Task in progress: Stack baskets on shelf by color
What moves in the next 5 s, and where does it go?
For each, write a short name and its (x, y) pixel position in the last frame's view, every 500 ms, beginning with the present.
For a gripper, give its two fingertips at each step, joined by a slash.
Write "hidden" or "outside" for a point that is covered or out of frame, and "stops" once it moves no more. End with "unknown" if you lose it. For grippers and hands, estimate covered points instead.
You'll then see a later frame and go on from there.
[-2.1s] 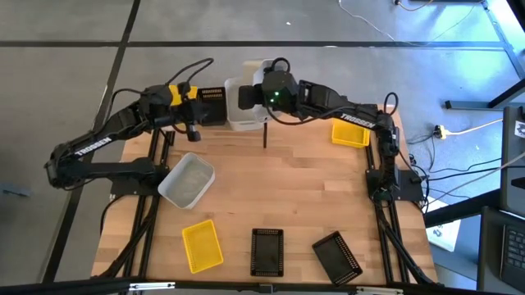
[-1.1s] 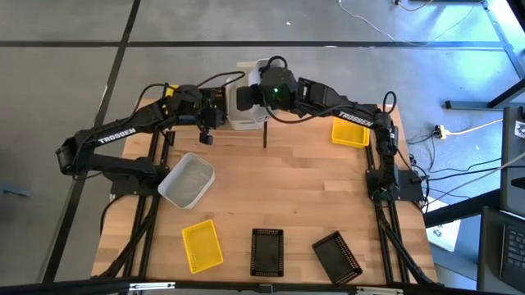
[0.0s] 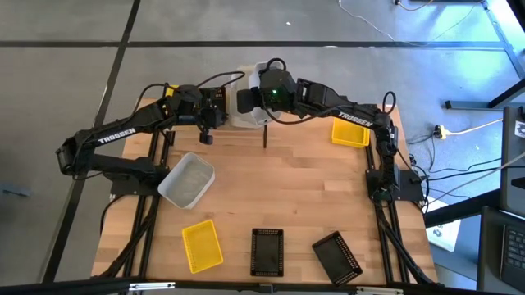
translucent plastic container: (257, 93) (255, 91) (254, 89) (255, 89) (256, 88) (257, 88) (253, 91) (256, 88) (248, 95) (240, 107) (240, 107)
translucent plastic container: (247, 102) (246, 103) (245, 104) (245, 105) (244, 105) (244, 105) (245, 107) (247, 106) (244, 109) stops
robot's left gripper: (228, 114)/(228, 117) (228, 115)/(228, 117) (226, 112)/(226, 114) (224, 107)/(224, 109) (223, 107)/(223, 109) (217, 101)/(217, 103) stops
robot's right gripper: (244, 93)/(245, 93) (243, 92)/(245, 92) (242, 90)/(244, 90) (243, 88)/(245, 87) (244, 87)/(245, 87) (244, 86)/(246, 86) (239, 88)/(241, 87) (240, 88)/(240, 88) (239, 87)/(242, 87) (235, 80)/(238, 79) (231, 126)/(232, 123)

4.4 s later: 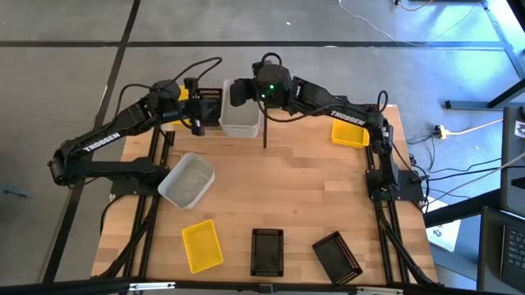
robot's left gripper: (216, 101)/(217, 103) (215, 100)/(216, 103) (207, 97)/(208, 100) (205, 100)/(206, 103) (198, 133)/(198, 135) (197, 136)/(197, 138) (194, 132)/(194, 134) stops
robot's right gripper: (235, 81)/(238, 80) (228, 114)/(229, 111) (237, 145)/(236, 142) (237, 138)/(237, 134) (240, 136)/(240, 132) (284, 141)/(284, 138) (308, 143)/(309, 140) (290, 196)/(289, 193) (277, 228)/(276, 225) stops

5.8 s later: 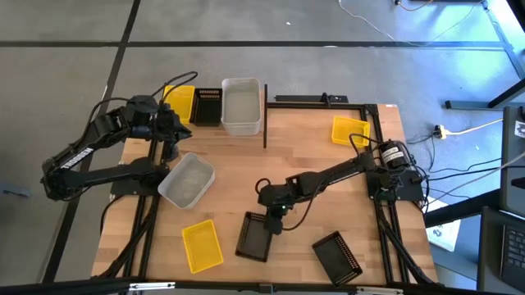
black slotted basket: (256, 237) (254, 218) (240, 168) (233, 132) (228, 101) (226, 91) (224, 87) (223, 88) (225, 87) (220, 87) (204, 84)
robot's left gripper: (192, 132)/(192, 135) (190, 123)/(191, 127) (193, 117)/(194, 121) (189, 105)/(191, 109) (193, 92)/(195, 96) (201, 80)/(203, 85) (206, 82)/(209, 86) (208, 78)/(210, 82) (212, 76)/(213, 77) (206, 74)/(206, 74) (187, 72)/(187, 72)
robot's right gripper: (266, 219)/(266, 219) (267, 200)/(267, 199) (257, 152)/(257, 152) (249, 109)/(249, 109) (245, 85)/(245, 85) (242, 79)/(242, 79) (242, 76)/(242, 76) (241, 77)/(241, 77) (240, 78)/(240, 78) (233, 83)/(236, 79) (232, 84)/(235, 78)

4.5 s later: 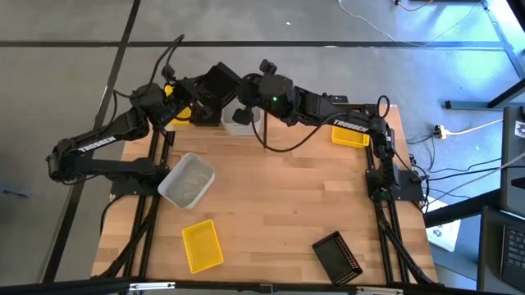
black slotted basket: (220, 87) (204, 84) (196, 88) (198, 94) (203, 97) (206, 98) (204, 99) (205, 100) (206, 102) stops
robot's left gripper: (206, 74)/(206, 74) (187, 72)/(187, 72) (182, 83)/(182, 83) (189, 92)/(189, 92) (192, 93)/(192, 93) (194, 93)/(196, 94) (191, 92)/(193, 92) (193, 93)/(194, 93) (193, 96)/(194, 96) (193, 101)/(195, 100) (194, 100)/(194, 100)

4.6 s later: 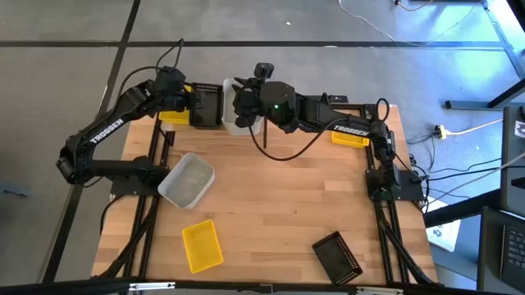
robot's left gripper: (193, 100)/(195, 100) (194, 100)/(194, 100) (195, 101)/(197, 101) (192, 98)/(194, 98) (194, 100)/(196, 101) (190, 128)/(192, 129) (191, 129)/(192, 131) (191, 128)/(192, 130) (194, 124)/(195, 126) stops
robot's right gripper: (233, 84)/(235, 78) (233, 84)/(235, 78) (233, 84)/(235, 77) (233, 84)/(235, 77) (247, 85)/(249, 79) (268, 110)/(268, 104) (307, 115)/(308, 110) (326, 132)/(329, 130) (330, 134)/(334, 134) (334, 130)/(337, 130) (332, 130)/(335, 130)

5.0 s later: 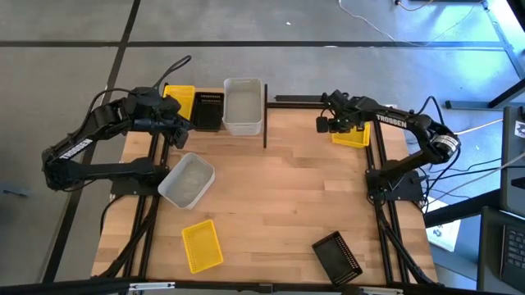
yellow slotted basket: (351, 132) (331, 143) (311, 154) (289, 165) (267, 174) (259, 178) stops
robot's left gripper: (194, 124)/(195, 126) (194, 124)/(195, 126) (194, 124)/(195, 126) (194, 124)/(195, 126) (194, 124)/(195, 126) (194, 124)/(195, 126) (193, 125)/(195, 128) (204, 135)/(203, 140) (219, 148)/(217, 152) (236, 161)/(233, 165) (246, 179)/(242, 182)
robot's right gripper: (332, 130)/(335, 130) (331, 135)/(334, 134) (319, 147)/(319, 147) (291, 186)/(291, 186) (275, 193)/(275, 193) (272, 196)/(271, 194) (275, 194)/(272, 188) (270, 184)/(268, 179) (286, 159)/(284, 153) (312, 129)/(311, 122) (324, 123)/(322, 115)

